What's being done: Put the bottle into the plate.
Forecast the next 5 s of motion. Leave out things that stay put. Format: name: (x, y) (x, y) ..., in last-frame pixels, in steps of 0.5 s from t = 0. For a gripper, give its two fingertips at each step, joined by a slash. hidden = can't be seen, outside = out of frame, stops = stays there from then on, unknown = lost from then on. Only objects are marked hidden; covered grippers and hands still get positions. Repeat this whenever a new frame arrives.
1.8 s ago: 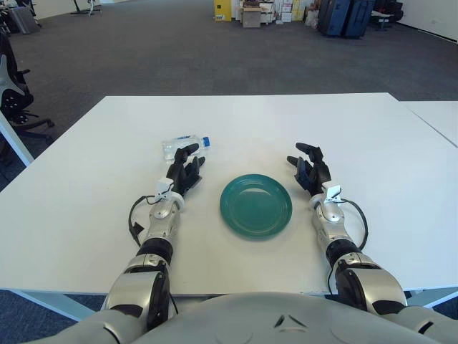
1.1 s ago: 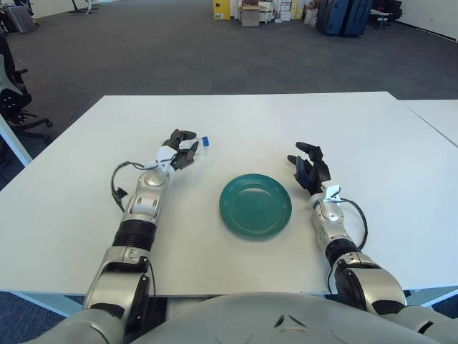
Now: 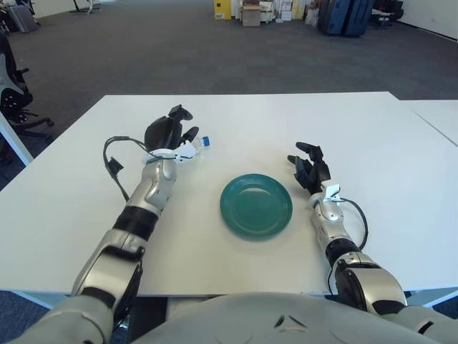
clear plastic bottle with blue cap: (185, 147) (185, 147) (185, 147) (185, 146) (181, 146) (180, 150) (180, 155) (183, 160) (187, 165) stops
left gripper: (198, 128)/(192, 118) (204, 150)/(191, 122) (208, 164)/(202, 130) (206, 167)/(202, 134) (203, 167)/(198, 135) (204, 164)/(197, 135) (207, 159)/(197, 135) (212, 161)/(203, 137) (209, 165)/(201, 133) (205, 175)/(200, 141) (200, 183)/(196, 149)
right gripper: (298, 157)/(296, 144) (297, 156)/(296, 143) (296, 157)/(294, 144) (296, 158)/(294, 145) (296, 158)/(293, 145) (297, 158)/(294, 145) (297, 158)/(294, 145) (298, 157)/(294, 144) (296, 158)/(292, 145) (293, 159)/(289, 145) (291, 160)/(287, 146)

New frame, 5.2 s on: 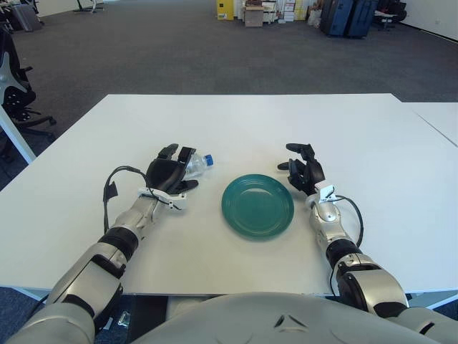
clear plastic bottle with blue cap: (188, 168) (187, 165) (187, 162) (188, 162) (192, 166) (202, 175) (216, 179) (227, 185) (237, 191) (249, 196) (261, 201)
left gripper: (198, 183)/(194, 150) (197, 180)/(191, 146) (196, 175)/(190, 142) (194, 175)/(192, 142) (197, 179)/(196, 145) (207, 190)/(207, 152) (222, 197)/(223, 153) (233, 204)/(234, 158) (240, 210)/(245, 164) (247, 214)/(259, 169) (253, 218)/(272, 175)
right gripper: (291, 160)/(286, 146) (291, 160)/(286, 147) (292, 160)/(286, 147) (295, 161)/(285, 148) (299, 161)/(286, 148) (302, 160)/(291, 145) (305, 159)/(295, 144) (306, 159)/(296, 143) (305, 159)/(295, 143) (304, 160)/(293, 144) (302, 160)/(291, 144)

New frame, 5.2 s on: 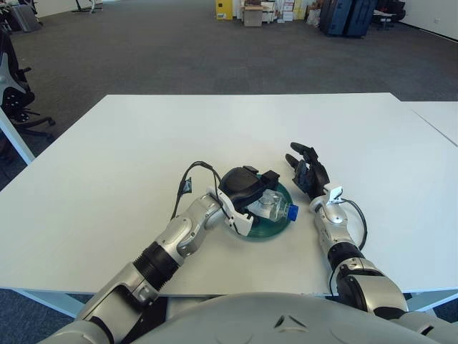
left gripper: (256, 220)/(278, 177) (252, 223)/(274, 178) (253, 216)/(272, 173) (254, 216)/(280, 175) (256, 209)/(282, 168) (258, 194)/(277, 150) (253, 174)/(265, 133) (220, 144)/(228, 124) (190, 154)/(196, 138) stops

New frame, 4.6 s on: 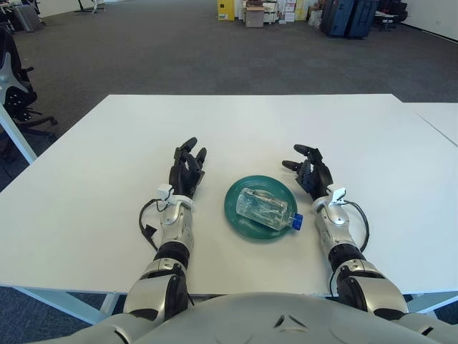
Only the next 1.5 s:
left gripper: (190, 155)/(196, 139) (192, 155)/(198, 139) (197, 155)/(201, 138) (200, 155)/(204, 139)

